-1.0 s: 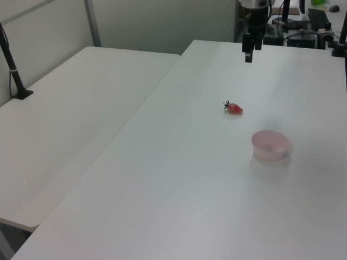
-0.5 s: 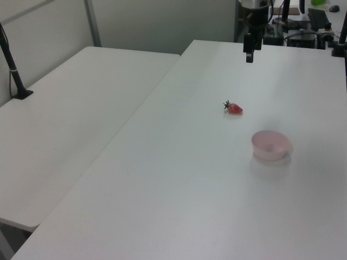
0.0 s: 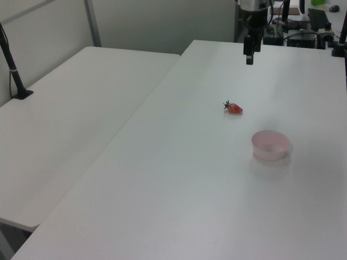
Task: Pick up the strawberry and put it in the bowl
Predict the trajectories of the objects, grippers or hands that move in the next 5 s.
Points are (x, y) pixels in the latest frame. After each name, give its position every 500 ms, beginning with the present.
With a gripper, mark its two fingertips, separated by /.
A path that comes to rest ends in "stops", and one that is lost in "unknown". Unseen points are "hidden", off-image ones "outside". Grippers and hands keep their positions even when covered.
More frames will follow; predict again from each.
red strawberry: (234, 108) (234, 108) (234, 108) (234, 109) (236, 112) (237, 114) (238, 114) (240, 110) (249, 103) (260, 124) (279, 142)
gripper: (257, 52)/(250, 64) (246, 62)/(239, 73) (229, 86)/(221, 98) (235, 104)/(227, 116) (234, 108)/(227, 117) (236, 111)/(229, 124) (241, 113)/(235, 124) (240, 115)/(237, 119) (248, 107)/(247, 112) (258, 132)/(259, 137) (263, 125)/(265, 141)

